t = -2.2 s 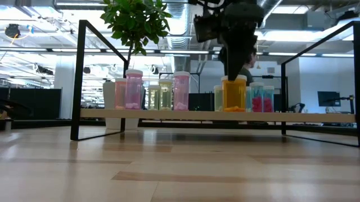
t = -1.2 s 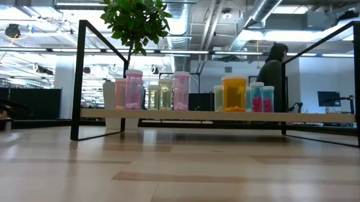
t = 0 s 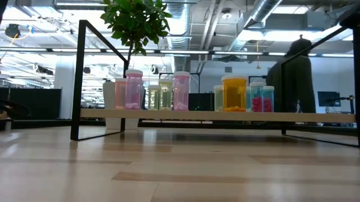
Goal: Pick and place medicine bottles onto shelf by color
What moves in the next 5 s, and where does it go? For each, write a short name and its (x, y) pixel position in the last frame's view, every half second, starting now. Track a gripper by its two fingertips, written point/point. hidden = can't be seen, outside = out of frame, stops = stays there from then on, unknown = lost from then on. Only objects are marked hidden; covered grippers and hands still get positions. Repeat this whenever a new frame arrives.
pale yellow pill bottle: hidden hidden hidden hidden hidden (343, 64) (286, 88) (269, 93) stops
robot's right gripper: outside outside outside outside outside outside/(348, 69) (286, 76)/(280, 83) (270, 83)/(267, 89) (268, 86)/(265, 91) (274, 78)/(268, 87) (293, 41)/(279, 53)

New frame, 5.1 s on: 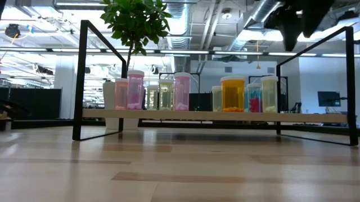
robot's left gripper: outside outside outside outside outside outside outside outside outside outside (112, 27)/(114, 21)
robot's right gripper: (305, 38)/(288, 52) (328, 24)/(309, 39) (330, 18)/(312, 38) (323, 11)/(308, 31) (303, 10)/(292, 29) (295, 24)/(285, 43) (295, 20)/(283, 40) (294, 23)/(283, 43) stops

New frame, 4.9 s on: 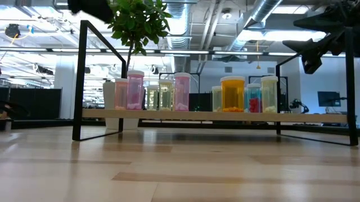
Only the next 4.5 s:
robot's left gripper: (113, 21)/(115, 17) (112, 37)/(113, 27) (98, 57)/(100, 50) (99, 59)/(101, 50) (99, 58)/(100, 49) (98, 61)/(101, 53) stops

